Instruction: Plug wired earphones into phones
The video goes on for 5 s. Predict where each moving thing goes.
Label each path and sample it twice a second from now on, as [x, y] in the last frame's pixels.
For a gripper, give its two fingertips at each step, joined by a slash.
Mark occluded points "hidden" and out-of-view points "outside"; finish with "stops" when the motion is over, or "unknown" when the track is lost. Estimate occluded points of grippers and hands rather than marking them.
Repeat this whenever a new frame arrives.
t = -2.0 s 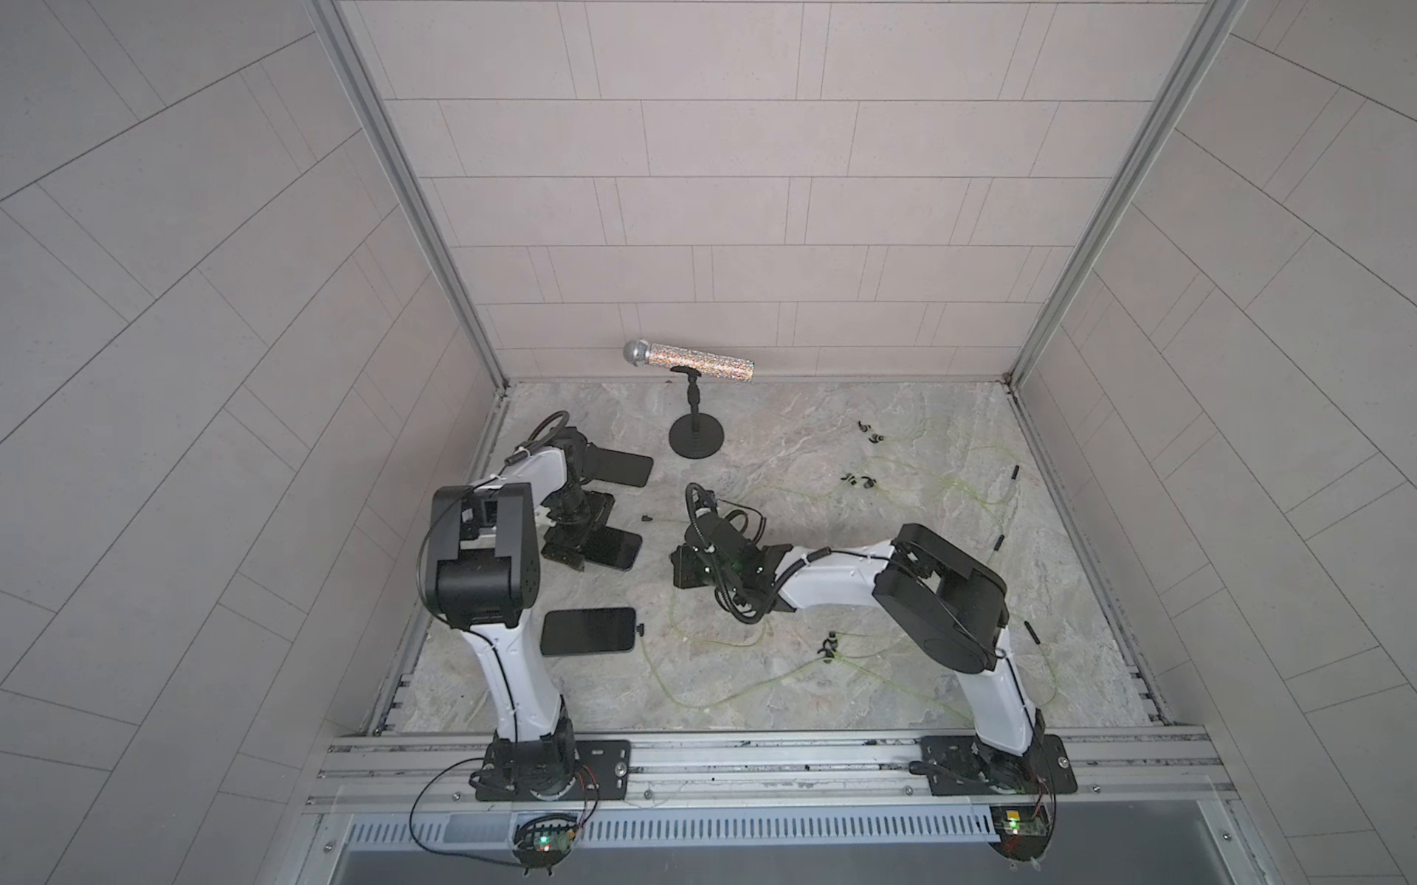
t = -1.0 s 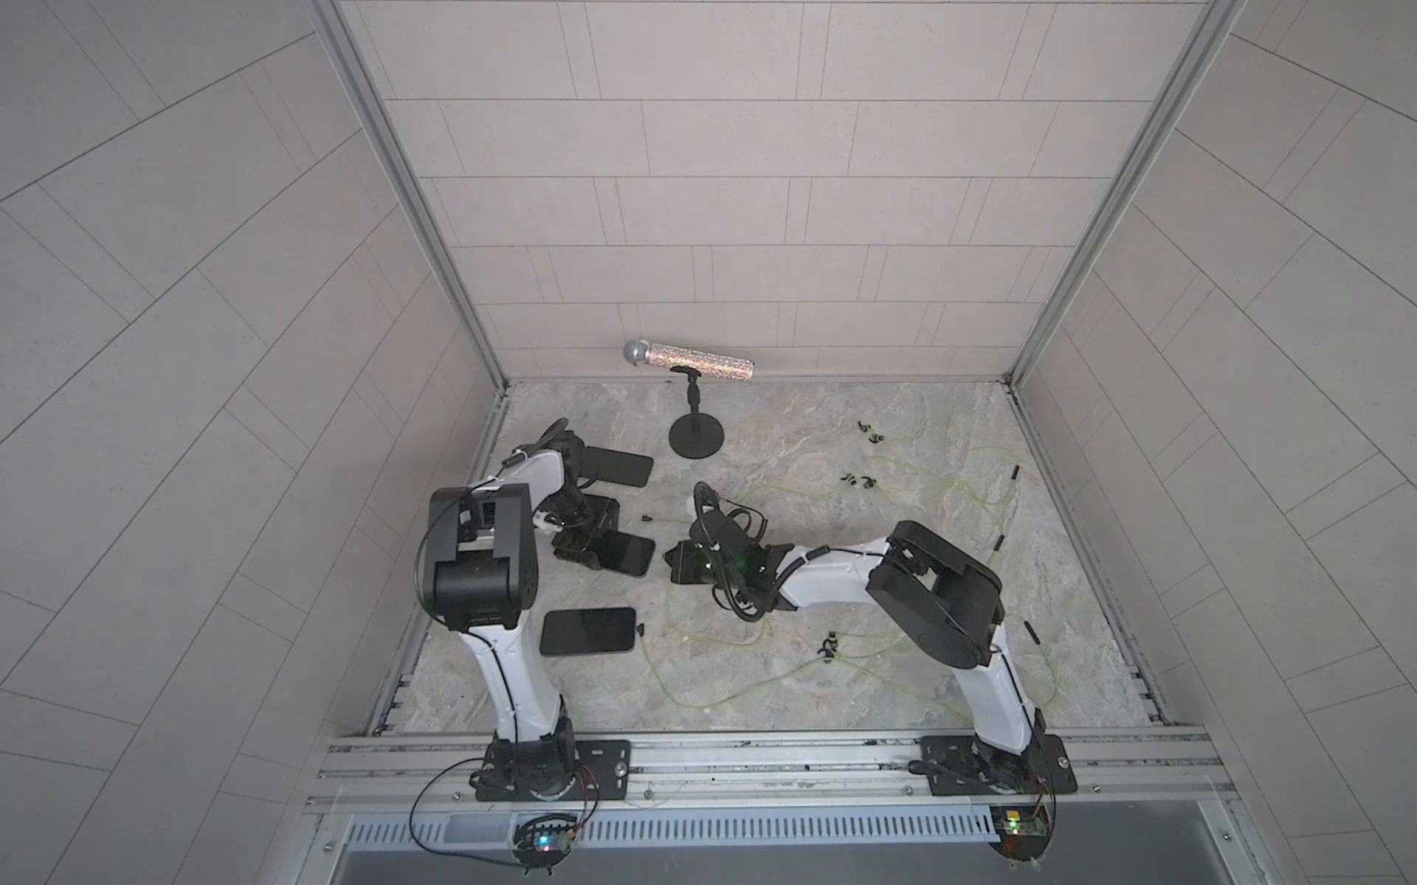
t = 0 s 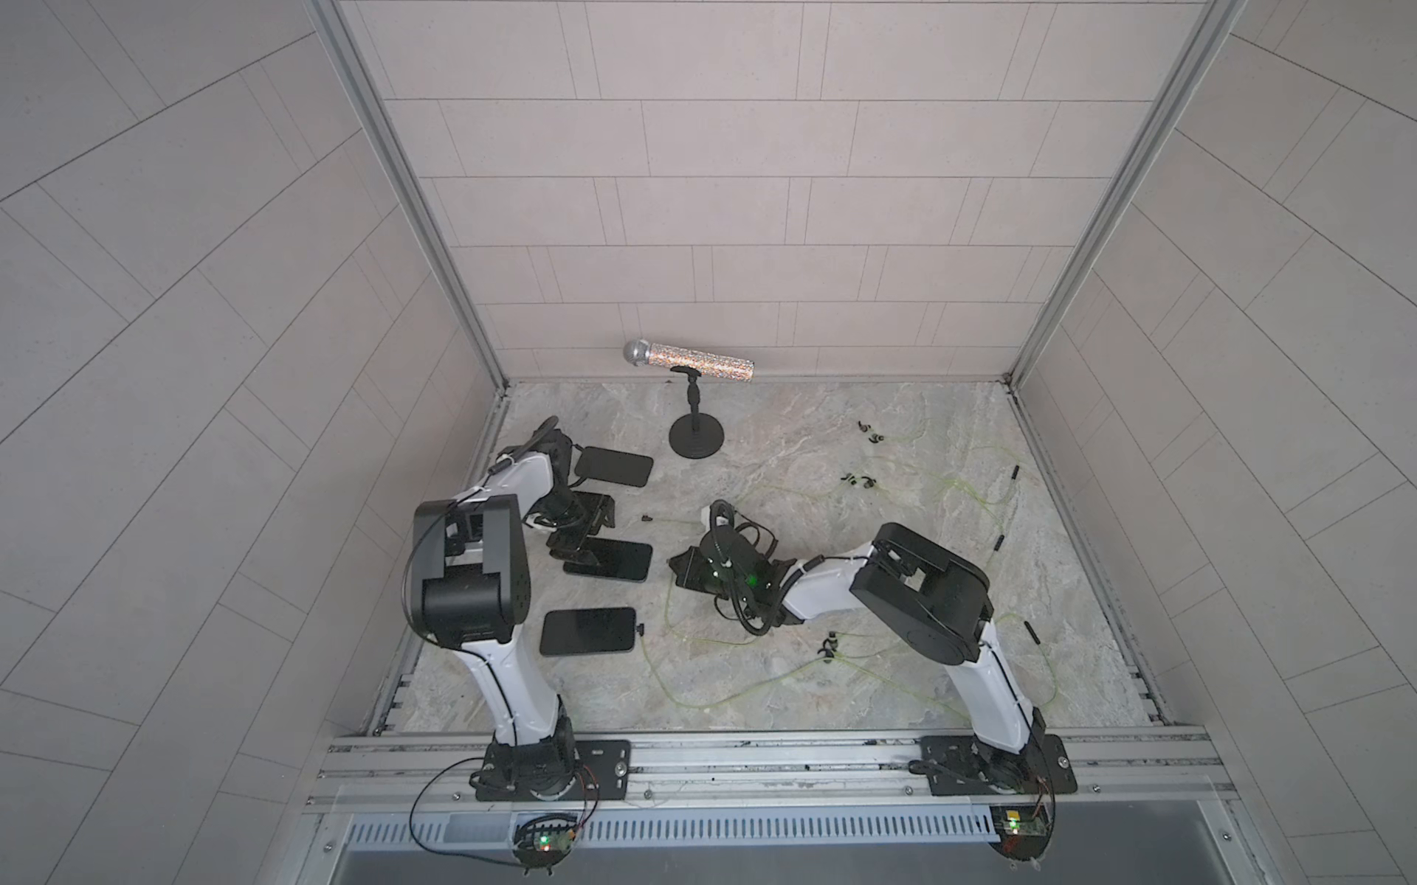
left gripper: [580, 558]/[611, 527] [602, 584]/[622, 533] [611, 584]/[622, 535] [613, 581]/[622, 535] stops

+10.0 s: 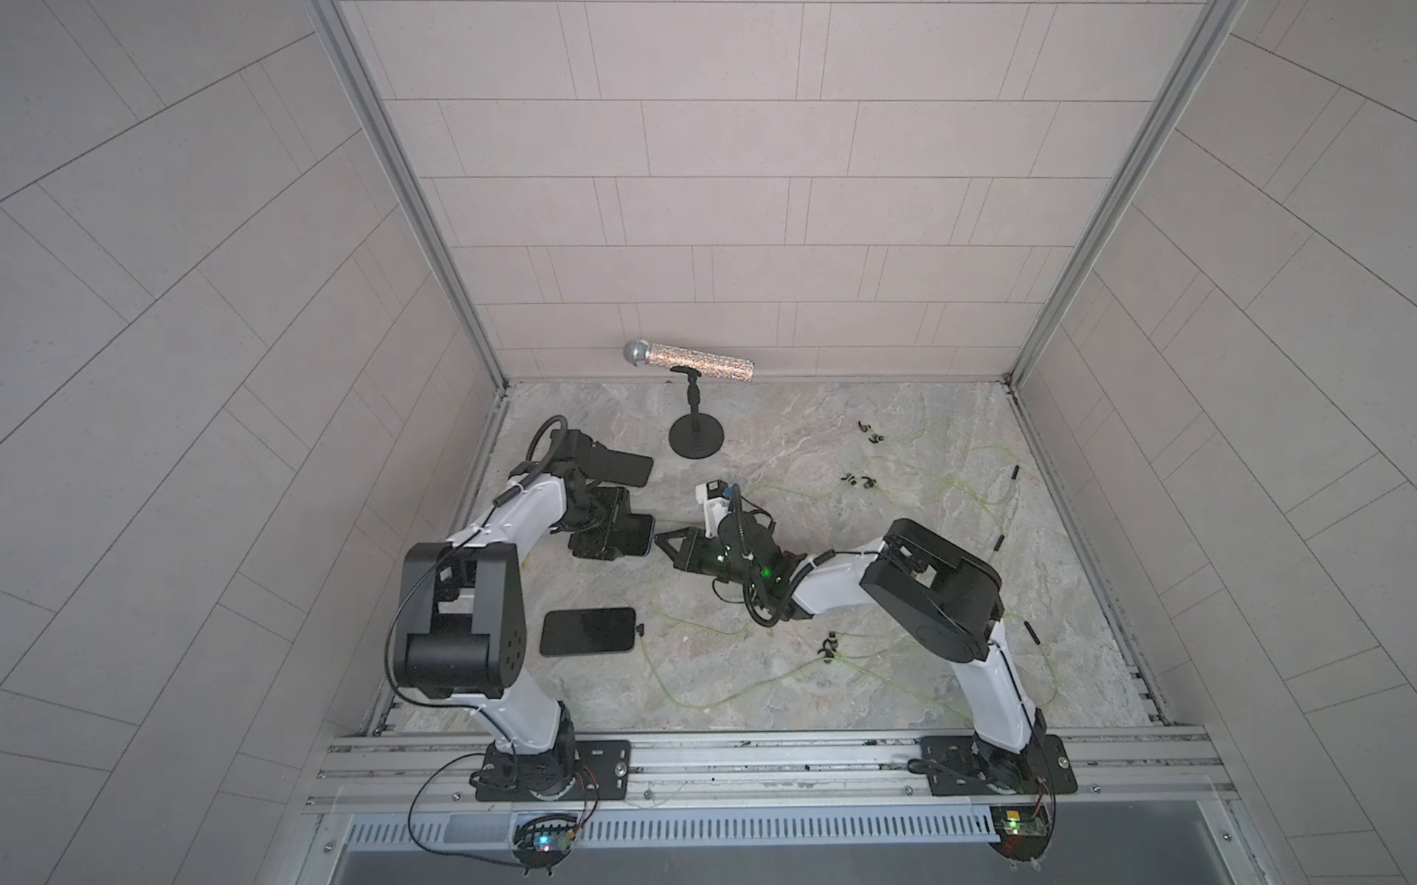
left gripper: [613, 558]/[624, 513] [611, 558]/[622, 511] [611, 558]/[622, 511] [610, 558]/[621, 511] [618, 561]/[632, 516] [633, 566]/[649, 522] [626, 560]/[643, 504] [576, 545]/[604, 487] [564, 550]/[596, 488] [543, 543]/[582, 483] [542, 554]/[582, 496]

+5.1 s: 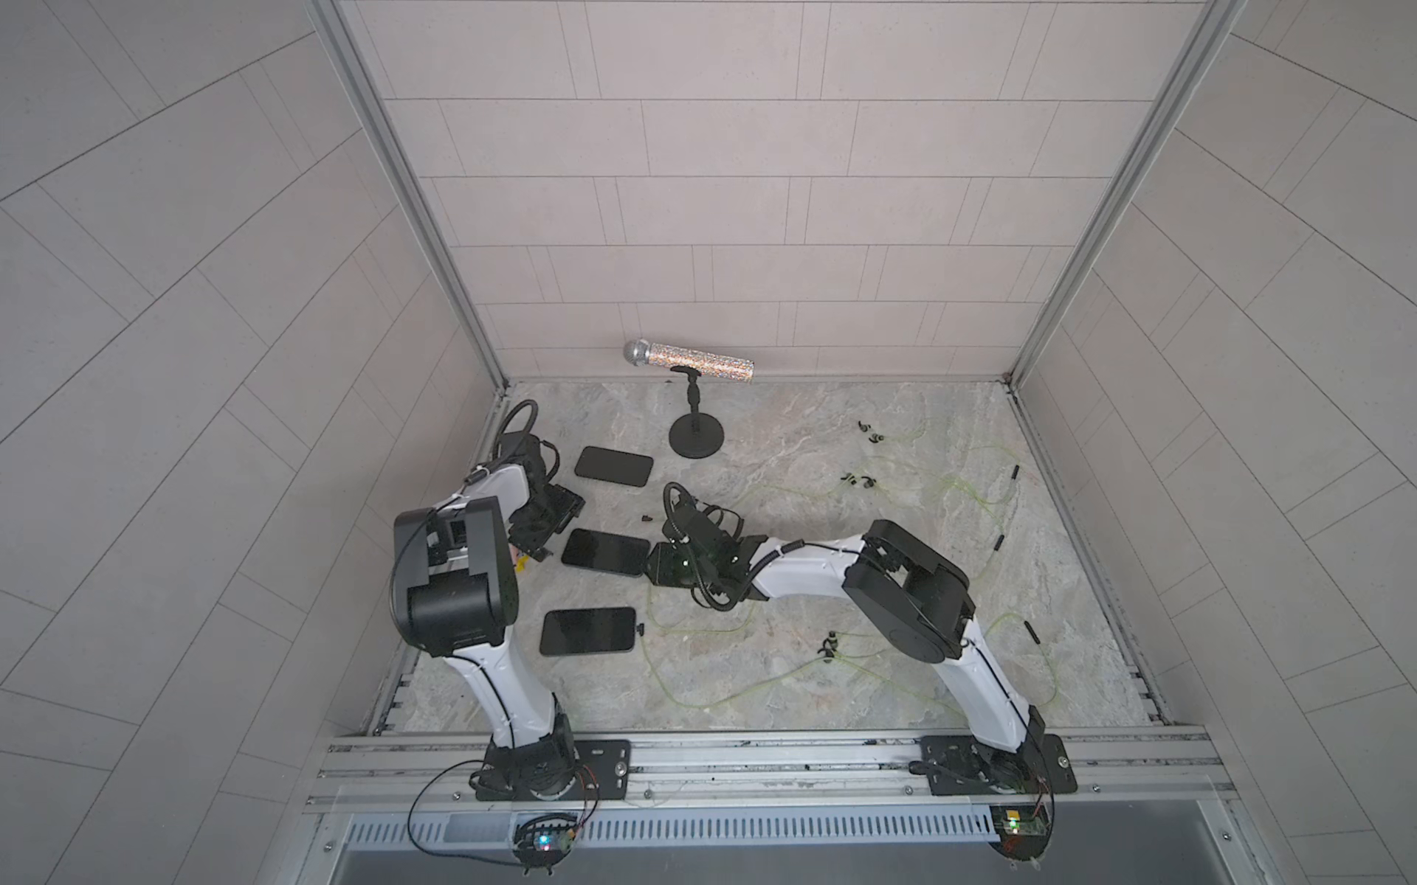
left gripper: [545, 560]/[585, 502] [546, 565]/[586, 507] [551, 575]/[591, 513] [527, 527]/[573, 471] [523, 527]/[571, 471] [503, 532]/[551, 481] stops
right gripper: [649, 558]/[649, 566] [648, 556]/[648, 567] [653, 553]/[653, 569] [644, 518]/[675, 549] [662, 533]/[671, 558] [659, 542]/[691, 540] [675, 532]/[708, 529] [698, 528]/[726, 524] [705, 532]/[726, 528] stops

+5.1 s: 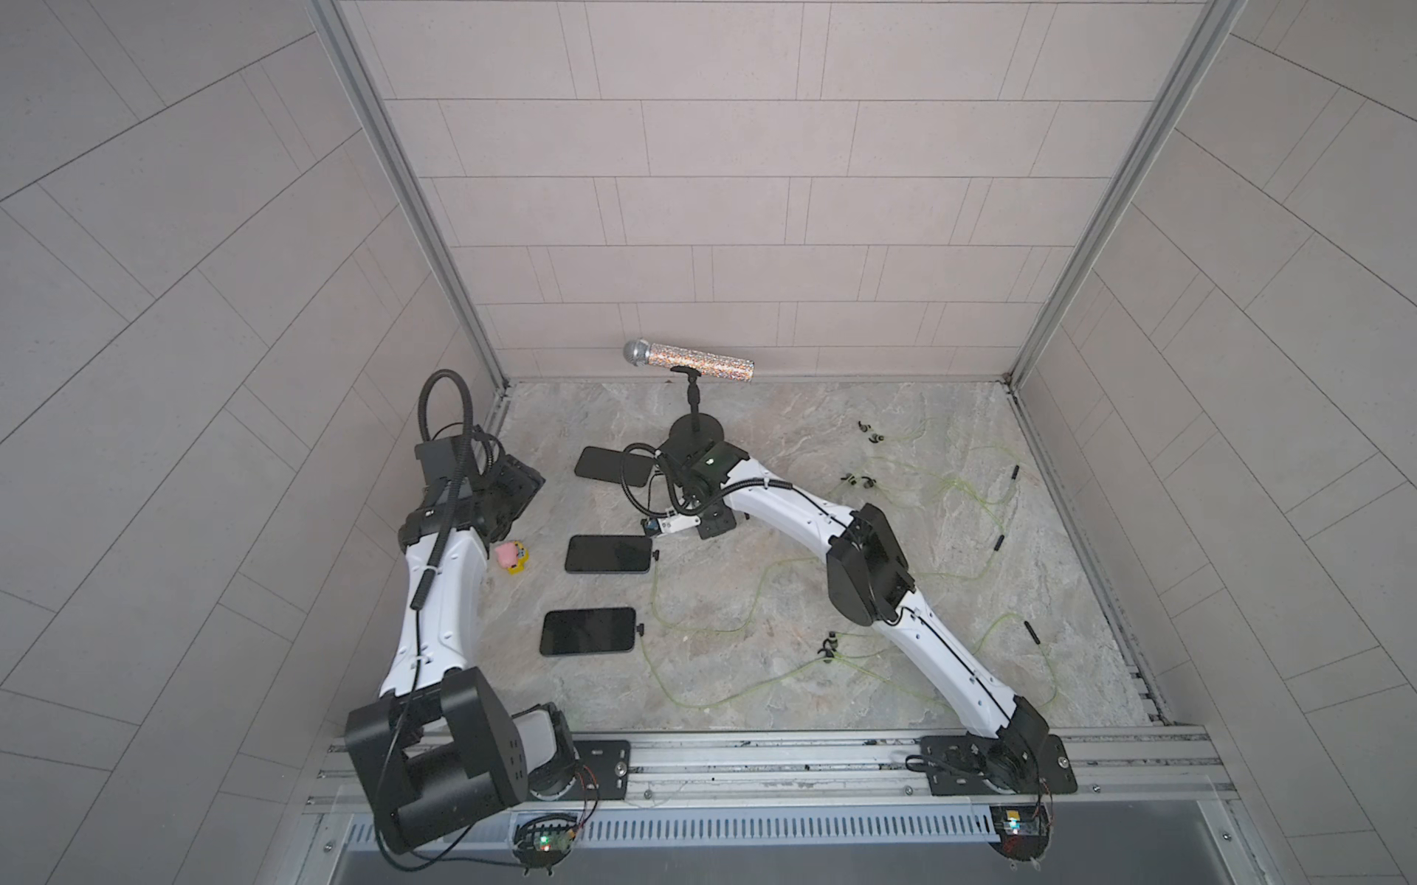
left gripper: [498, 533]/[545, 482] [498, 531]/[545, 480] [514, 485]/[556, 440] [646, 440]/[666, 431] [686, 414]/[702, 412] [713, 378]/[728, 381] [726, 372]/[737, 374] [726, 363]/[735, 369] [723, 363]/[732, 369] [722, 367]/[731, 373] [736, 385]/[743, 392]
right gripper: [713, 533]/[720, 531] [713, 524]/[720, 522] [717, 496]/[722, 500] [757, 469]/[757, 476] [759, 442]/[759, 449] [768, 440]/[768, 449] [764, 454]/[764, 460] [763, 459]/[763, 466] [766, 462]/[766, 469] [765, 459]/[764, 467] [768, 442]/[765, 457]

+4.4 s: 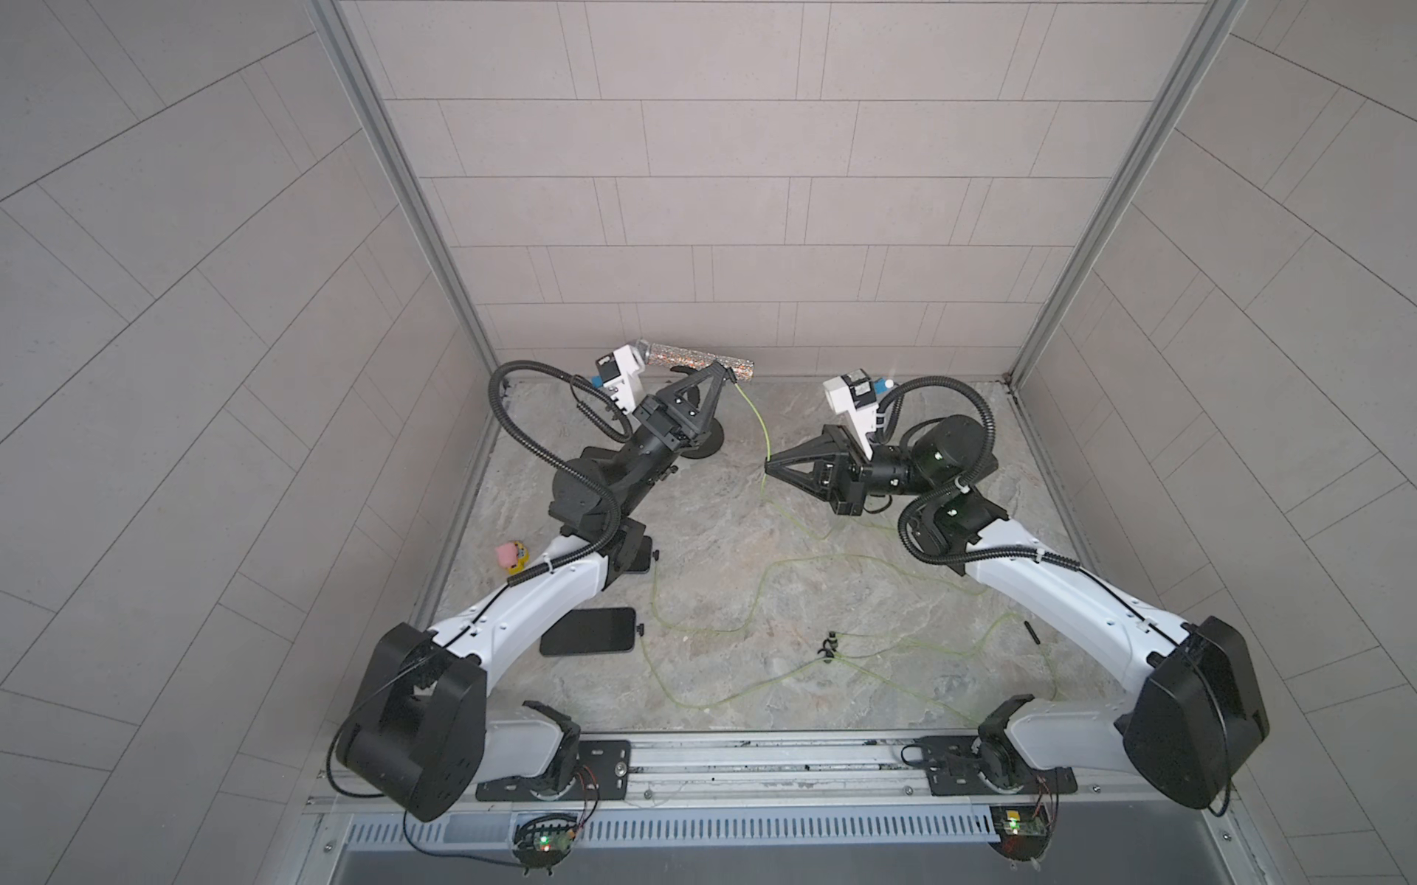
left gripper: [720, 363]/[728, 369] [733, 382]/[741, 388] [746, 400]/[753, 407] [744, 403]/[751, 409] [744, 405]/[751, 412] [744, 405]/[751, 412] [744, 405]/[751, 412] [742, 405]/[748, 412] [736, 404]/[743, 412] [720, 403]/[727, 413] [625, 434]/[647, 440]
right gripper: [764, 462]/[764, 469] [767, 446]/[765, 459] [770, 429]/[766, 449] [751, 423]/[746, 436] [748, 423]/[746, 431] [748, 418]/[746, 429] [751, 416]/[751, 423] [748, 416]/[748, 423] [750, 419]/[750, 425] [754, 420]/[754, 427] [776, 440]/[776, 446]

